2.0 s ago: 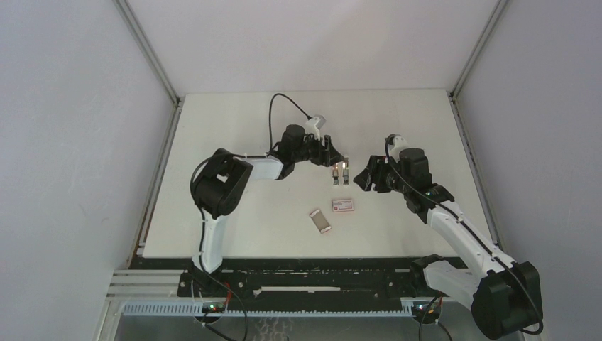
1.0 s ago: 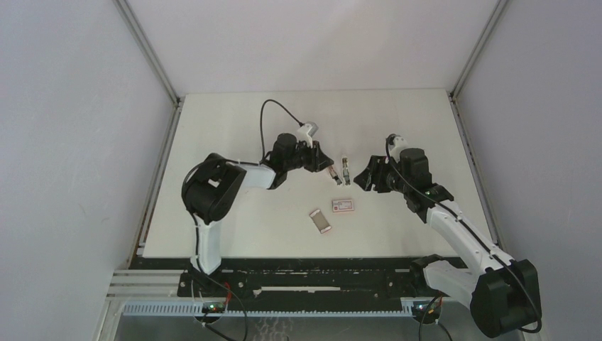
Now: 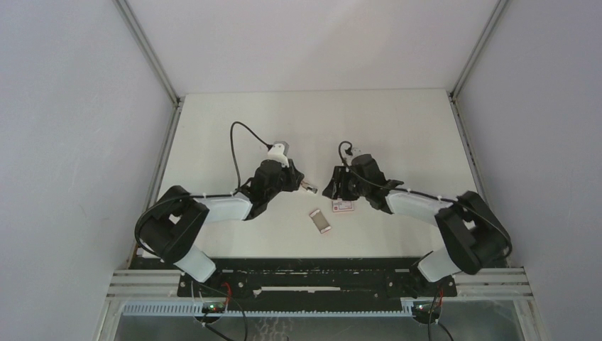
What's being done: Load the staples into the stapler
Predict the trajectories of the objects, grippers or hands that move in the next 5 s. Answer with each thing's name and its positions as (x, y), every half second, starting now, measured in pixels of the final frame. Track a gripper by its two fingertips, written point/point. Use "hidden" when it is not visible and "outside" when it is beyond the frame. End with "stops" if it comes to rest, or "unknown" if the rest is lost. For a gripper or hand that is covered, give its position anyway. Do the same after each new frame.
robot's left gripper: (299, 175)/(303, 175) (299, 178)/(303, 179) (303, 178)/(308, 179) (305, 181)/(319, 183) (306, 175)/(317, 181) (312, 181)/(321, 186) (308, 185)/(317, 190) (299, 197)/(309, 202) (293, 198)/(304, 204) stops
robot's right gripper: (324, 193)/(334, 193) (311, 192)/(319, 192) (311, 191)/(317, 191) (313, 191)/(321, 191) (330, 187)/(342, 185) (333, 189)/(345, 187) (335, 188)/(347, 187) (336, 188)/(348, 186) (338, 188)/(351, 186) (340, 186)/(353, 185) (343, 187)/(355, 186)

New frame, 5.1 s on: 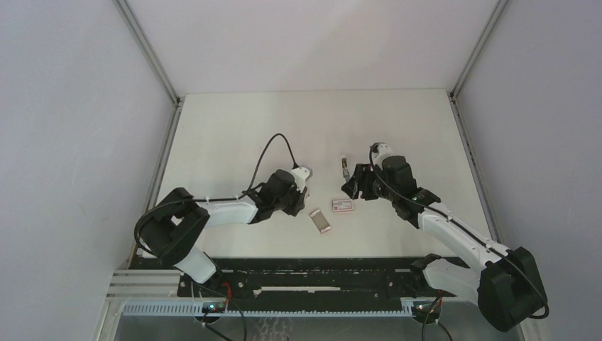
pink stapler: (305, 193) (308, 195) (314, 199) (316, 204) (317, 205) (317, 205) (298, 191) hidden hidden hidden (263, 183)
robot's left gripper: (299, 203)/(303, 205) (306, 200)/(309, 203) (314, 206)/(317, 209) (314, 207)/(317, 210) (315, 209)/(318, 213) (313, 210)/(317, 213) (309, 208)/(312, 212) (263, 187)/(268, 187) (258, 190)/(270, 191) (247, 177)/(266, 178) (246, 179)/(265, 180)
robot's right gripper: (343, 187)/(356, 186) (323, 205)/(338, 206) (309, 197)/(323, 201) (312, 196)/(317, 197) (308, 196)/(319, 199) (314, 198)/(317, 198) (316, 189)/(334, 190) (346, 181)/(367, 182) (352, 184)/(373, 185) (345, 184)/(365, 183) (343, 179)/(354, 177)

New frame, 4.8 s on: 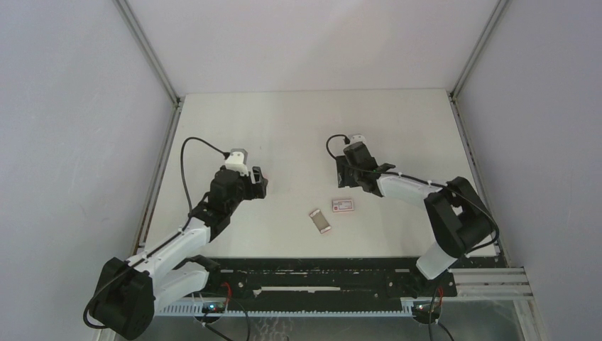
white stapler: hidden hidden hidden (303, 185) (297, 193) (298, 196) (299, 198) (300, 200) hidden hidden (306, 196)
robot's left gripper: (246, 179)/(266, 180) (246, 179)/(265, 180) (249, 179)/(268, 180) (260, 184)/(277, 186) (272, 191)/(287, 193) (277, 187)/(292, 188) (284, 187)/(298, 189) (290, 192)/(304, 196) (298, 194)/(312, 200) (291, 179)/(306, 188) (293, 189)/(306, 201)
robot's right gripper: (341, 179)/(356, 177) (346, 178)/(351, 177) (342, 177)/(344, 176) (307, 195)/(308, 193) (299, 204)/(305, 197) (305, 195)/(314, 191) (307, 204)/(315, 204) (305, 204)/(312, 205) (305, 203)/(312, 203) (316, 198)/(327, 196) (332, 192)/(344, 187)

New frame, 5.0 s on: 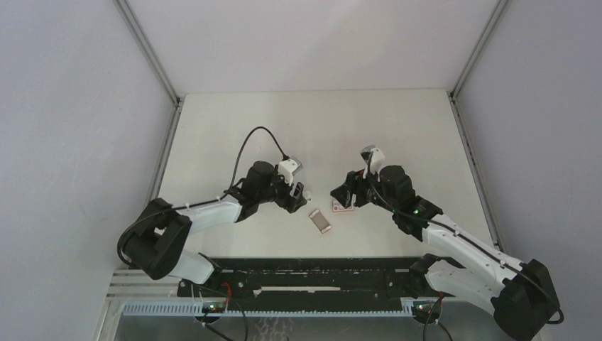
robot's left gripper: (293, 189)/(306, 201) (298, 192)/(310, 204) (297, 199)/(303, 204) (301, 201)/(304, 204) (302, 196)/(306, 200) (307, 198)/(310, 202) (305, 199)/(309, 203) (294, 194)/(298, 196) (276, 190)/(281, 191) (274, 191)/(279, 192) (270, 181)/(288, 183)
robot's right gripper: (331, 192)/(344, 187) (332, 196)/(344, 190) (334, 195)/(345, 190) (330, 196)/(343, 193) (319, 195)/(331, 196) (304, 189)/(317, 191) (307, 189)/(310, 190) (317, 184)/(334, 184) (337, 185)/(357, 185) (338, 186)/(358, 186) (343, 179)/(364, 178)

